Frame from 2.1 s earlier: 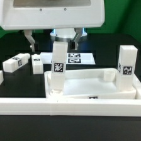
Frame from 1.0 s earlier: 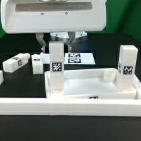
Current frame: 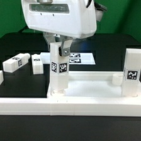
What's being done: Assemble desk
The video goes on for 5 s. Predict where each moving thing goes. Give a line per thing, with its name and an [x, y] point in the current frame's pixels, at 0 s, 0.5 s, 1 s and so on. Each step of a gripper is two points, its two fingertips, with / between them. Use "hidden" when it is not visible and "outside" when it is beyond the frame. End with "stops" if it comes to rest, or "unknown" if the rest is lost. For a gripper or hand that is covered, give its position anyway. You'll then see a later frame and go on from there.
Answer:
gripper: [55, 53]/[63, 55] [59, 52]/[65, 56] [53, 52]/[71, 57] [48, 53]/[76, 55] [48, 55]/[79, 53] [54, 56]/[72, 54] [54, 56]/[68, 54] [51, 55]/[65, 55] [54, 55]/[65, 57] [57, 55]/[64, 57] [51, 53]/[72, 57]

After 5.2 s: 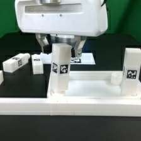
white desk leg: [61, 68] [61, 68] [61, 68] [59, 69] [57, 68] [59, 69] [57, 69] stops
gripper: [49, 54]/[74, 57] [45, 56]/[75, 55] [45, 57]/[74, 55] [48, 59]/[69, 57] [53, 59]/[65, 57] [52, 58]/[66, 58] [49, 58]/[61, 59] [50, 58]/[58, 60] [49, 57]/[63, 61] [46, 58]/[74, 61] [45, 59]/[75, 59]

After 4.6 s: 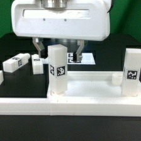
gripper: [46, 58]/[74, 61] [45, 59]/[75, 59] [44, 61]/[73, 58] [49, 60]/[67, 58] [52, 60]/[65, 59] [51, 60]/[65, 60] [52, 59]/[63, 61] [53, 59]/[61, 61] [53, 58]/[62, 62] [46, 58]/[69, 62] [43, 59]/[71, 61]

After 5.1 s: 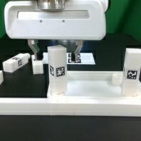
gripper: [42, 60]/[71, 60] [40, 62]/[70, 59] [49, 61]/[62, 60] [49, 61]/[62, 60] [51, 61]/[63, 62] [55, 60]/[62, 63] [53, 59]/[64, 64] [45, 60]/[71, 64] [43, 62]/[73, 62] [42, 64]/[71, 61] [48, 63]/[65, 61]

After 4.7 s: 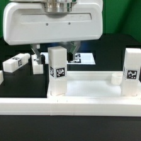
gripper: [41, 64]/[70, 61] [50, 63]/[62, 62] [49, 62]/[63, 62] [51, 62]/[63, 64] [56, 62]/[62, 65] [57, 62]/[62, 66] [52, 61]/[69, 67] [48, 62]/[73, 66] [44, 64]/[74, 64] [43, 65]/[72, 63] [51, 64]/[64, 63]

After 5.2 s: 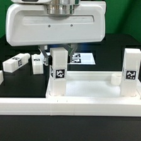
gripper: [51, 64]/[64, 63] [52, 64]/[65, 64] [53, 63]/[63, 65] [56, 62]/[62, 66] [54, 61]/[65, 67] [48, 62]/[72, 66] [44, 64]/[73, 65] [42, 65]/[72, 63] [51, 65]/[64, 64] [51, 65]/[64, 65] [51, 64]/[63, 65]

